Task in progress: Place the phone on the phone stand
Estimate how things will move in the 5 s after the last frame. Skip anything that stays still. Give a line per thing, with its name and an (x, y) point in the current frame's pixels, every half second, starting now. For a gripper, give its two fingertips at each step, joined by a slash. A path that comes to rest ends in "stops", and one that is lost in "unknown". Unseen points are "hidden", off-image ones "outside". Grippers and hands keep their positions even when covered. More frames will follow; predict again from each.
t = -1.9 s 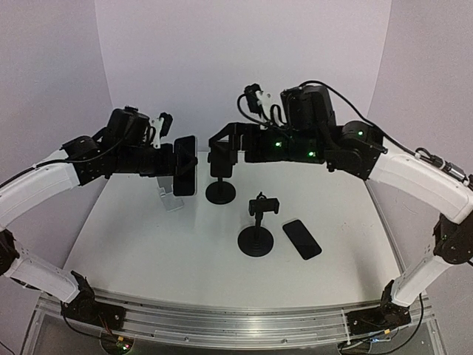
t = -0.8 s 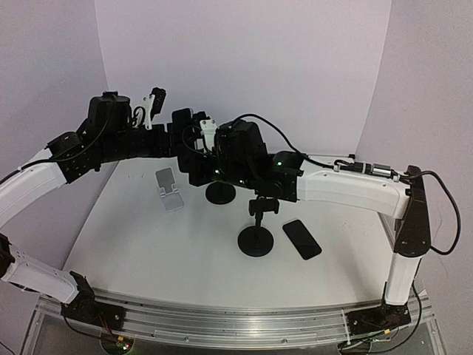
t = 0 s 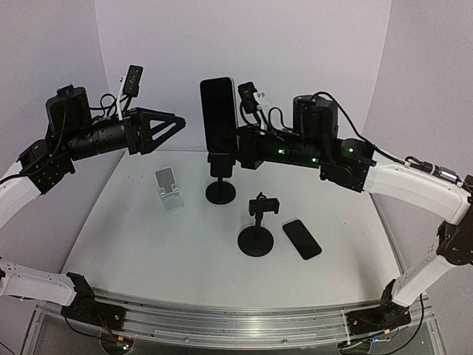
black phone with light edge: (220, 115) (220, 109) (213, 104) (210, 106) (212, 109) (220, 131) (236, 152) (254, 170) (261, 180) (265, 180) (265, 181)
robot's left gripper: (174, 117)/(183, 122) (205, 101)/(194, 106) (217, 95)/(209, 98) (223, 96)/(220, 97) (224, 98)/(223, 99) (229, 121)/(229, 122) (245, 146)/(245, 147) (263, 162)/(264, 163) (269, 172)/(270, 173) stops
robot's right gripper: (214, 140)/(215, 140) (216, 138)/(216, 138) (208, 132)/(208, 132) (206, 135)/(206, 134) (209, 136)/(209, 135) (226, 143)/(235, 135) (273, 190)/(298, 191) (281, 217)/(295, 214) (274, 207)/(286, 204) (274, 207)/(283, 204) (274, 208)/(277, 207)

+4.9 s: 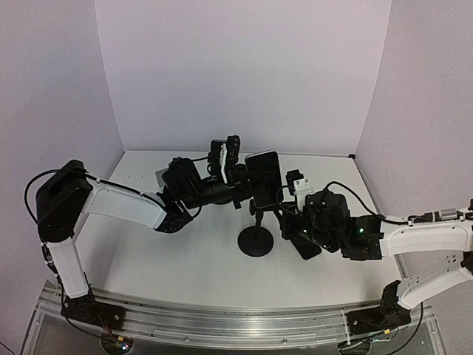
black phone with light edge: (265, 181) (266, 180) (265, 180) (260, 179) (253, 182) (266, 168) (270, 173) (269, 178) stops
robot's left gripper: (272, 172)/(272, 173) (273, 172)/(274, 173) (272, 170)/(273, 171) (265, 170)/(266, 171) (257, 184)/(258, 185) (275, 152)/(275, 153) (278, 167)/(279, 168) (274, 171)/(275, 172) (277, 173)/(277, 174) stops

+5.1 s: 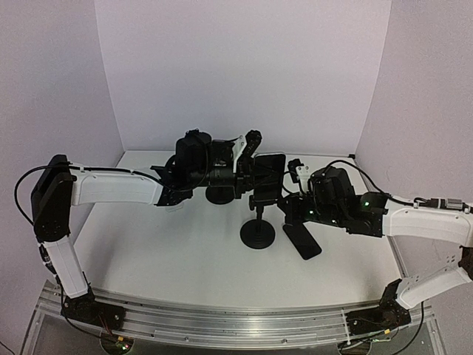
black phone with light edge: (268, 180) (269, 177) (271, 176) (272, 176) (277, 177) (275, 181) (269, 189) stops
robot's left gripper: (274, 174)/(275, 176) (274, 172)/(275, 174) (275, 172)/(275, 173) (276, 172)/(276, 173) (282, 173)/(283, 175) (281, 177)/(281, 178) (274, 192)/(275, 193) (273, 191)/(273, 192) (273, 191)/(273, 193) (272, 190)/(272, 195) (266, 189)/(265, 202)
robot's right gripper: (281, 202)/(281, 202) (281, 202)/(281, 202) (282, 201)/(282, 201) (283, 201)/(283, 201) (286, 200)/(286, 200) (287, 201)/(287, 201) (314, 195)/(314, 195) (312, 194)/(312, 194) (303, 192)/(303, 192) (293, 194)/(296, 194) (291, 191)/(297, 191)

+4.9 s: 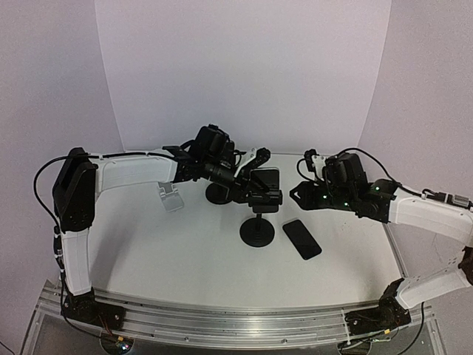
black phone with light edge: (266, 190) (266, 190) (266, 190) (266, 189) (265, 187) (279, 172) (290, 161) (294, 158) stops
black round-base phone stand: (260, 217) (260, 217) (260, 217) (260, 217) (261, 214) (273, 199) (285, 187) (288, 185) stops
robot's left gripper: (269, 189)/(268, 199) (266, 177)/(263, 196) (242, 175)/(237, 198) (229, 180)/(224, 205) (223, 183)/(219, 209) (214, 179)/(212, 206) (210, 179)/(209, 206) (207, 180)/(206, 206) (207, 179)/(205, 206) (199, 185)/(201, 208) (197, 189)/(203, 207)
robot's right gripper: (290, 194)/(296, 194) (281, 196)/(297, 191) (273, 190)/(281, 179) (269, 190)/(271, 185) (268, 186)/(269, 185) (280, 169)/(280, 168) (297, 153)/(297, 152) (298, 155)/(300, 151) (301, 157)/(311, 143) (321, 177)/(342, 178) (299, 249)/(325, 246)

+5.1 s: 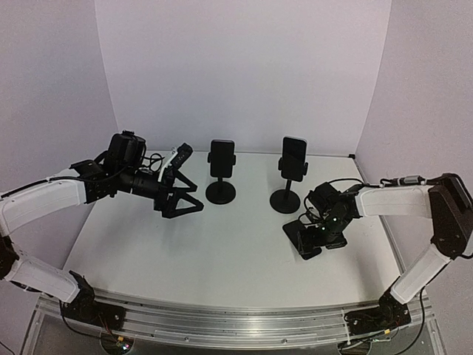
black phone: (302, 240) (302, 239) (302, 239) (300, 240) (265, 219) (231, 210) (225, 207) (223, 208) (221, 208) (213, 209) (174, 167)
robot's left gripper: (196, 189)/(202, 207) (196, 187)/(202, 205) (196, 187)/(202, 205) (196, 193)/(203, 207) (209, 201)/(218, 209) (214, 185)/(225, 190) (207, 166)/(220, 169) (210, 184)/(219, 190) (213, 193)/(216, 194) (209, 197)/(209, 197) (169, 159)/(169, 160)
robot's right gripper: (300, 252)/(326, 248) (294, 248)/(318, 242) (300, 247)/(314, 242) (296, 249)/(311, 245) (263, 235)/(279, 231) (220, 219)/(239, 212) (220, 221)/(238, 211) (220, 222)/(237, 210) (219, 224)/(235, 211) (217, 217)/(231, 207) (213, 230)/(240, 209)

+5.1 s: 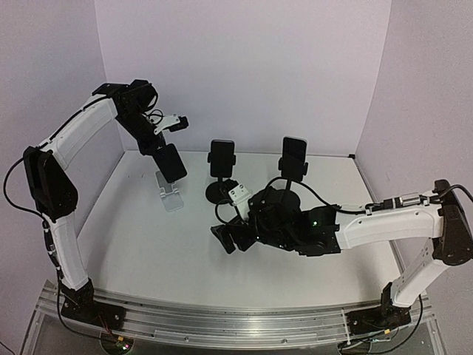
black phone: (168, 160) (163, 164) (163, 172) (163, 173) stops
robot's left gripper: (167, 156)/(168, 157) (163, 160)/(163, 161) (162, 168)/(162, 169) (162, 168)/(162, 169) (162, 171)/(163, 172) (164, 171)/(164, 172) (164, 171)/(164, 172) (166, 169)/(167, 172) (167, 165)/(169, 170) stops
robot's right gripper: (212, 230)/(240, 210) (212, 233)/(239, 213) (212, 233)/(239, 213) (213, 235)/(239, 215) (211, 237)/(237, 217) (211, 238)/(236, 218) (210, 239)/(236, 218) stops

